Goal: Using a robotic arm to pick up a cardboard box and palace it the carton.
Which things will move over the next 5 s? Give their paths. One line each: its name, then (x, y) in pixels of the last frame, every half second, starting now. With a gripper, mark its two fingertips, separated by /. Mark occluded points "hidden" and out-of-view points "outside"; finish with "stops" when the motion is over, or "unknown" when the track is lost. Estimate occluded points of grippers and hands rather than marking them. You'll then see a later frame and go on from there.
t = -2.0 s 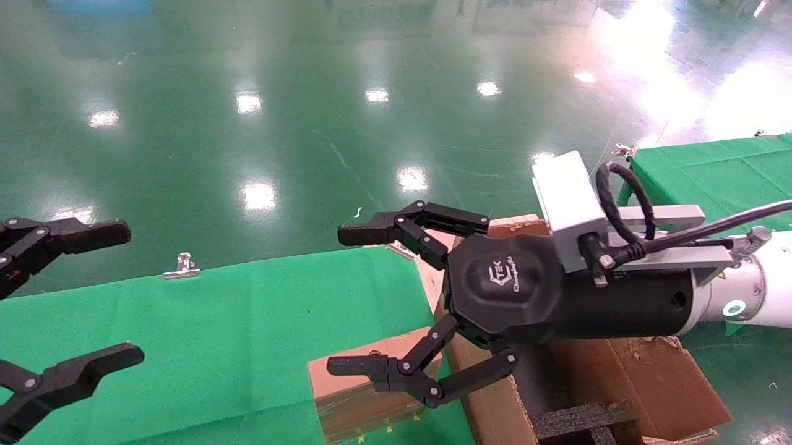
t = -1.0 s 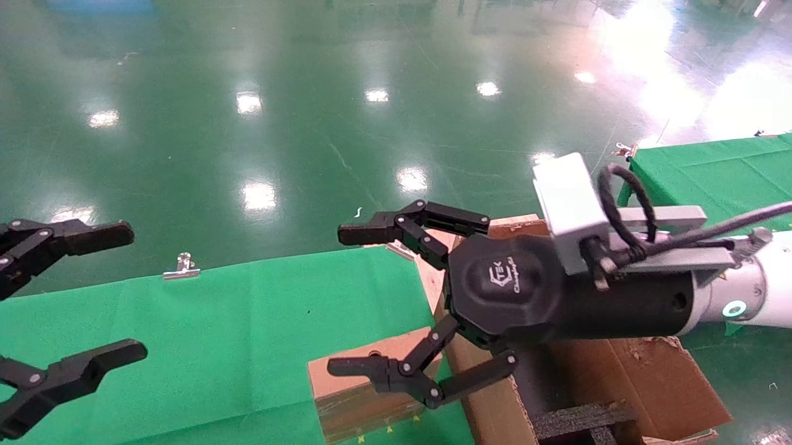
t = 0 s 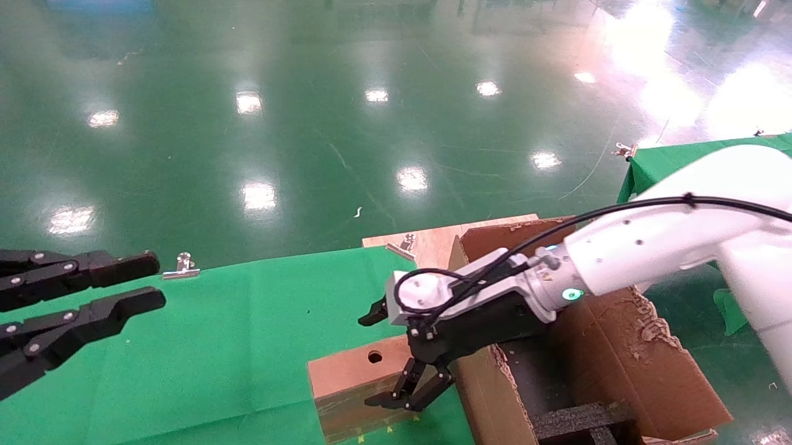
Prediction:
small brown cardboard box: (374, 386) (374, 386) (374, 386) (374, 386) (370, 377) (370, 299) (414, 200) (504, 197) (611, 281) (615, 303) (619, 308)
robot's left gripper: (55, 326)/(51, 283) (58, 308)/(57, 297) (58, 307)/(56, 298) (56, 323)/(51, 284) (42, 354)/(34, 265) (28, 373)/(19, 256) stops
robot's right gripper: (371, 396)/(365, 332) (384, 394)/(369, 337) (384, 393)/(366, 338) (381, 391)/(365, 344) (373, 381)/(365, 354) (360, 293)/(357, 279) (404, 179)/(403, 165) (508, 182)/(509, 168) (607, 257)/(610, 245) (624, 289)/(626, 278) (625, 287)/(629, 277)

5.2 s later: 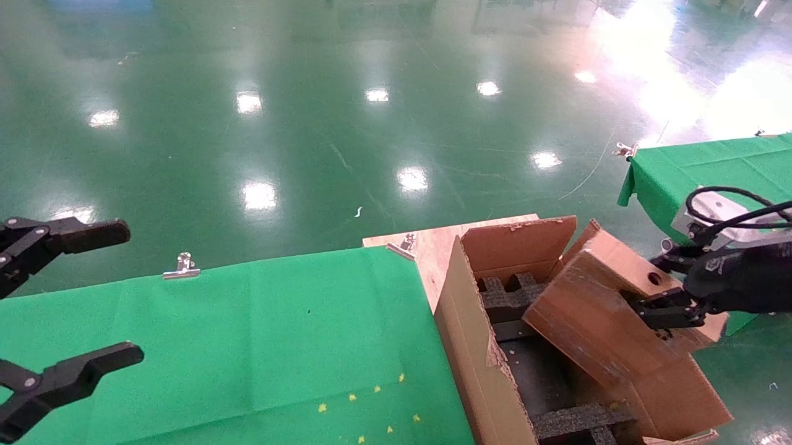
small brown cardboard box: (620, 310) (640, 324) (630, 318) (628, 310) (625, 315) (616, 327) (608, 339) (599, 351) (597, 356) stops
robot's right gripper: (630, 289)/(635, 280) (640, 298)/(648, 293) (633, 292)/(641, 289) (631, 284)/(639, 280) (630, 290)/(638, 287) (622, 302)/(631, 299) (611, 322)/(619, 319) (598, 343)/(605, 341) (593, 355)/(599, 353) stops

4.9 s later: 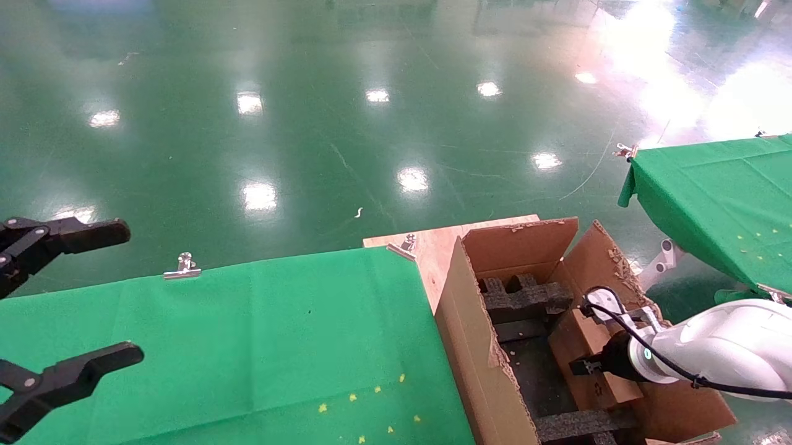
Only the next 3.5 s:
small brown cardboard box: (594, 362) (584, 354) (575, 366) stops
robot's right gripper: (589, 357)/(597, 354) (587, 344)/(607, 336) (552, 280)/(586, 266) (489, 219)/(527, 198) (477, 213)/(514, 190) (445, 242)/(478, 214) (397, 280)/(423, 241) (356, 314)/(375, 255)

